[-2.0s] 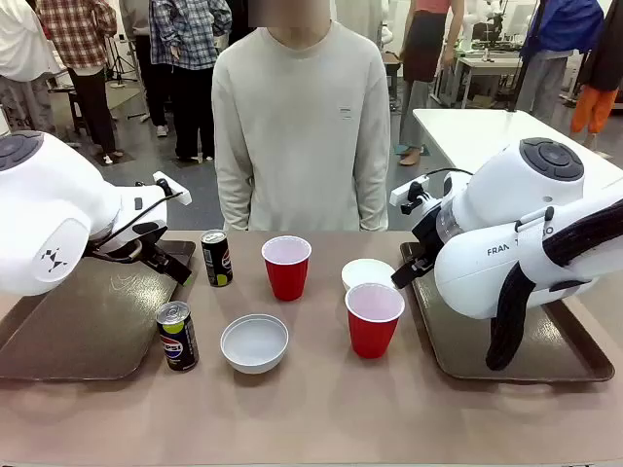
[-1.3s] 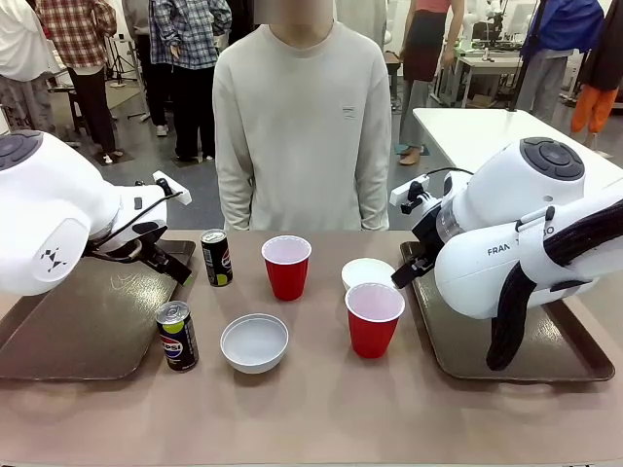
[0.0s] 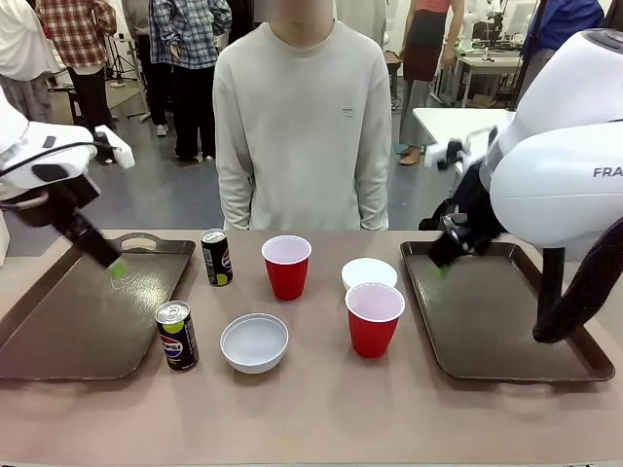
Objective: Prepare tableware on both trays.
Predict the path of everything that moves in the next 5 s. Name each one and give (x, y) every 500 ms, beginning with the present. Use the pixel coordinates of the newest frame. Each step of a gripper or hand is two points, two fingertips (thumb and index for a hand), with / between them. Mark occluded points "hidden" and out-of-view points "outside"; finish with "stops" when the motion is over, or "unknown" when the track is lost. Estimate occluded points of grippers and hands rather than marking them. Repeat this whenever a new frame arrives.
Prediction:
hand on the left: outside outside outside outside outside outside outside outside outside (295, 231)/(254, 271) (301, 245)/(269, 275)
robot's left gripper: (119, 271)/(91, 244) (102, 296)/(81, 268) (45, 230)/(61, 238) outside/(2, 252) outside stops
robot's right gripper: (475, 254)/(435, 273) (478, 312)/(442, 337) (509, 294)/(517, 293) (609, 253)/outside (576, 248)/(621, 203) (583, 249)/outside (583, 250)/outside (583, 250)/outside (583, 250)/outside (565, 221)/(604, 177) (463, 131)/(436, 114)

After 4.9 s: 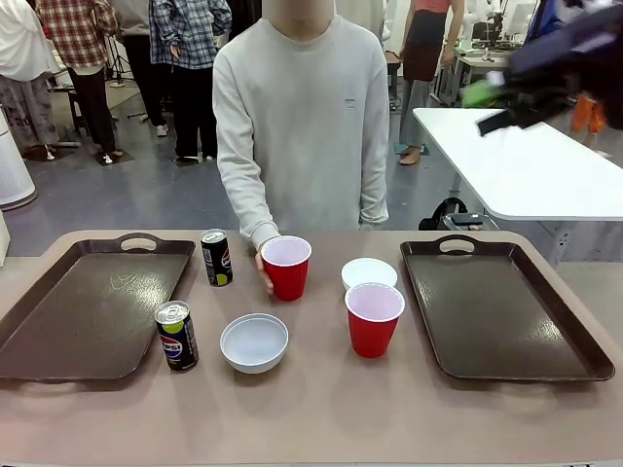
red plastic cup: (286, 268) (282, 222) (284, 146) (260, 127) (123, 229) (99, 267) stops
hand on the left: (302, 253)/(268, 282) (300, 211)/(273, 246) (308, 147)/(293, 173) (274, 126)/(265, 142) (148, 212)/(102, 239) (129, 251)/(74, 276) (148, 230)/(137, 243) outside outside outside outside
robot's right gripper: (476, 131)/(458, 104) (467, 200)/(425, 199) (472, 213)/(429, 211) (439, 256)/(394, 260) (415, 254)/(374, 256) (383, 265)/(377, 264) (386, 276)/(375, 276) (382, 280)/(379, 280) (390, 263)/(369, 266) (407, 266)/(382, 269) (397, 277)/(386, 278)

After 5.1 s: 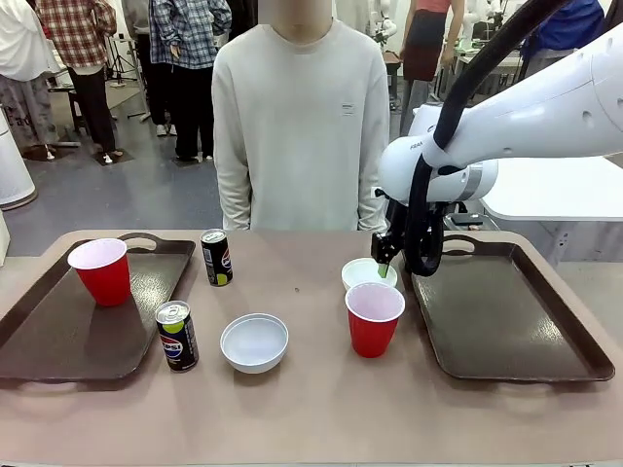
red plastic cup: (374, 319) (374, 319) (374, 319) (374, 319) (374, 319) (375, 312) (403, 276) (460, 248) (488, 262) stops
white bowl: (369, 279) (372, 278) (380, 270) (462, 233) (472, 247) (507, 261) (520, 280) (525, 297) (548, 314) (543, 317) (503, 311)
hand on the right: outside outside outside (345, 197)/(340, 210) (349, 272)/(400, 287) (351, 288)/(407, 303) (382, 254)/(429, 265) (434, 235)/(477, 234) (467, 236)/(499, 225) (478, 213)/(500, 197) outside
robot's right gripper: (406, 273)/(380, 276) (398, 276)/(390, 277) (404, 262)/(402, 263) (494, 232)/(492, 232) (502, 242)/(500, 242) (548, 251)/(546, 251) (548, 283)/(546, 283) (543, 287)/(541, 287) (598, 307)/(596, 307) (560, 312)/(558, 312) (528, 304)/(516, 305)

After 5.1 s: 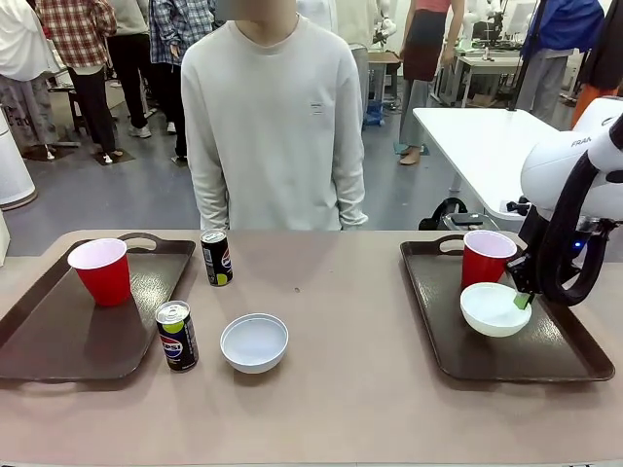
black Pepsi can: (217, 258) (217, 258) (217, 258) (217, 258) (217, 258) (227, 244) (245, 222) (256, 190) (265, 156) (274, 123) (177, 192)
hand on the left: outside outside outside (239, 228)/(223, 242) (236, 225)/(203, 246) (242, 216)/(209, 241) (255, 202)/(234, 230) (265, 176)/(253, 198) (275, 146)/(272, 161) (285, 116)/(290, 125) (191, 172)/(165, 188)
robot's left gripper: outside outside outside outside outside outside outside outside outside (45, 258)/(34, 263) (123, 282)/(98, 265)
robot's right gripper: (530, 306)/(512, 306) (550, 288)/(509, 288) (600, 282)/(548, 281) (600, 250)/(563, 221) (607, 182)/(606, 116) (612, 216)/(610, 148) (601, 252)/(609, 195) stops

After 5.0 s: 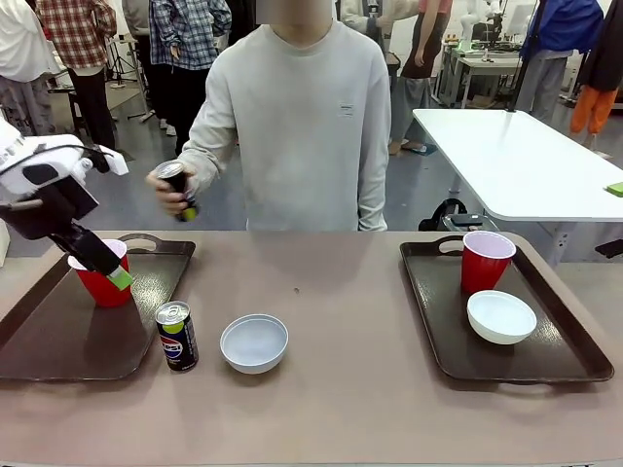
black Pepsi can: (177, 192) (141, 240) (143, 249) stops
black Pepsi can: (177, 336) (177, 336) (177, 336) (177, 336) (177, 336) (177, 336) (177, 336) (177, 336) (177, 336) (177, 336) (186, 309)
hand on the left: (191, 172)/(165, 188) (154, 231)/(127, 236) (160, 236)/(119, 236) outside outside outside outside outside outside outside outside
hand on the right: outside outside outside outside outside outside outside outside outside (312, 204)/(312, 215) (275, 217)/(270, 230)
robot's left gripper: (123, 282)/(98, 265) (18, 274)/outside outside outside outside outside (18, 272)/outside (57, 294)/(38, 258) (105, 332)/(89, 295) (150, 358)/(132, 321) (160, 366)/(142, 326)

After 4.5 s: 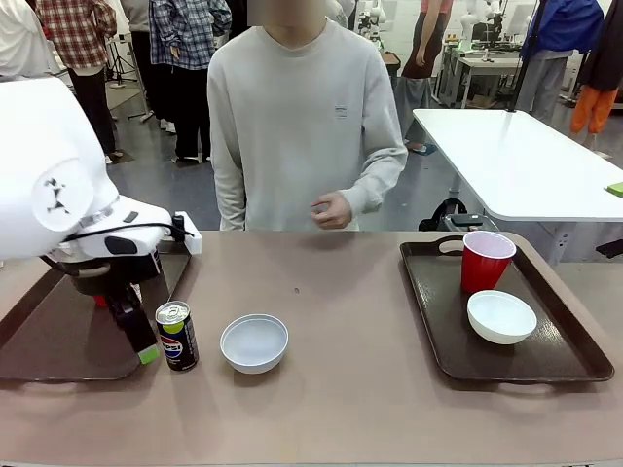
light gray bowl: (254, 343) (254, 343) (254, 343) (254, 343) (254, 343) (254, 343) (254, 343) (254, 343) (254, 343) (261, 344) (238, 316)
black Pepsi can: (177, 336) (186, 309) (195, 282) (222, 223) (287, 100) (321, 111) (399, 199) (427, 234) (435, 249) stops
hand on the right: (312, 204)/(312, 215) (275, 217)/(270, 230) (237, 229)/(227, 246) (229, 205)/(210, 222) (302, 92)/(268, 98) (335, 101)/(306, 104) (393, 180)/(406, 186) (420, 201)/(440, 206) (437, 199)/(448, 204) outside outside
robot's left gripper: (150, 358)/(132, 321) (160, 366)/(142, 326) (143, 348)/(124, 310) (117, 341)/(99, 303) (128, 363)/(111, 327) (198, 371)/(180, 347) (249, 342)/(214, 314) (229, 356)/(214, 343) (237, 340)/(231, 337) (238, 337)/(235, 335) (226, 307)/(225, 307)

